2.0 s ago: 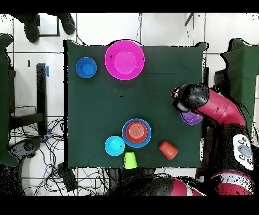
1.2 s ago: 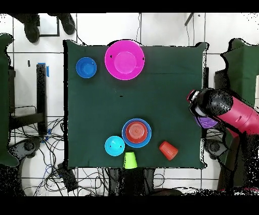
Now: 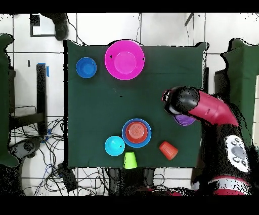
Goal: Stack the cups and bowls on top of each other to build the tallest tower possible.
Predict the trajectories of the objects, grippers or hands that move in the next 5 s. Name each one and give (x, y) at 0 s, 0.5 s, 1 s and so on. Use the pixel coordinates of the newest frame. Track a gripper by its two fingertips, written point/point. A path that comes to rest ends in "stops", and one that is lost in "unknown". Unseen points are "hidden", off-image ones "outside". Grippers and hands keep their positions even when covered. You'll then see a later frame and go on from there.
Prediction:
purple bowl: (186, 109) (168, 106) (159, 112) (156, 113) (155, 102) (153, 93) (146, 91) (141, 90) (151, 83) (154, 80) (144, 76)
gripper: (176, 100)/(176, 100) (156, 98)/(156, 98) (146, 104)/(146, 104) (146, 108)/(146, 108) (145, 95)/(145, 95) (141, 81)/(141, 81) (136, 81)/(136, 81) (130, 80)/(130, 80) (141, 72)/(141, 72) (146, 67)/(146, 67) (134, 69)/(134, 69)

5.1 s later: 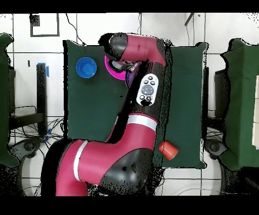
purple bowl: (141, 75) (135, 72) (135, 70) (139, 64) (138, 64) (134, 63) (128, 61) (124, 61) (120, 62) (113, 62) (109, 61)
large pink bowl: (125, 60) (125, 60) (124, 61) (123, 63) (124, 64) (119, 63) (112, 60) (111, 59) stops
gripper: (132, 69)/(132, 69) (126, 63)/(126, 63) (126, 58)/(126, 58) (127, 57)/(127, 57) (127, 56)/(127, 56) (123, 55)/(123, 55) (118, 53)/(118, 53) (115, 53)/(115, 53) (113, 52)/(113, 52) (107, 52)/(107, 52) (102, 52)/(102, 52)

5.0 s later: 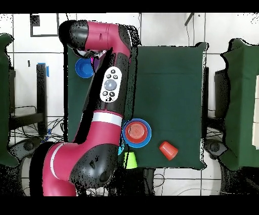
gripper: (102, 52)/(102, 52) (102, 52)/(102, 52) (101, 52)/(101, 52) (101, 52)/(101, 52) (102, 51)/(102, 51) (102, 51)/(102, 51) (100, 48)/(105, 54) (100, 48)/(105, 54) (99, 48)/(104, 54) (99, 44)/(105, 51) (109, 36)/(114, 45)

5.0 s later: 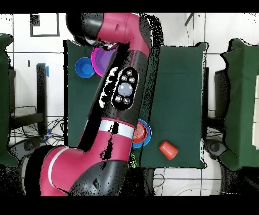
gripper: (109, 36)/(114, 45) (122, 33)/(127, 42) (124, 28)/(130, 36) (126, 34)/(132, 40) (129, 34)/(136, 40) (131, 39)/(138, 44) (121, 41)/(128, 45) (117, 42)/(125, 45) (127, 44)/(133, 48) (127, 41)/(135, 43) (124, 40)/(131, 41)

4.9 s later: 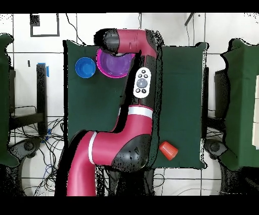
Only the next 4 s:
gripper: (124, 40)/(132, 41) (123, 39)/(131, 40) (118, 40)/(126, 41) (113, 37)/(122, 37) (114, 36)/(123, 36) (119, 44)/(127, 45) (117, 47)/(126, 48) (114, 46)/(122, 46) (114, 43)/(122, 44)

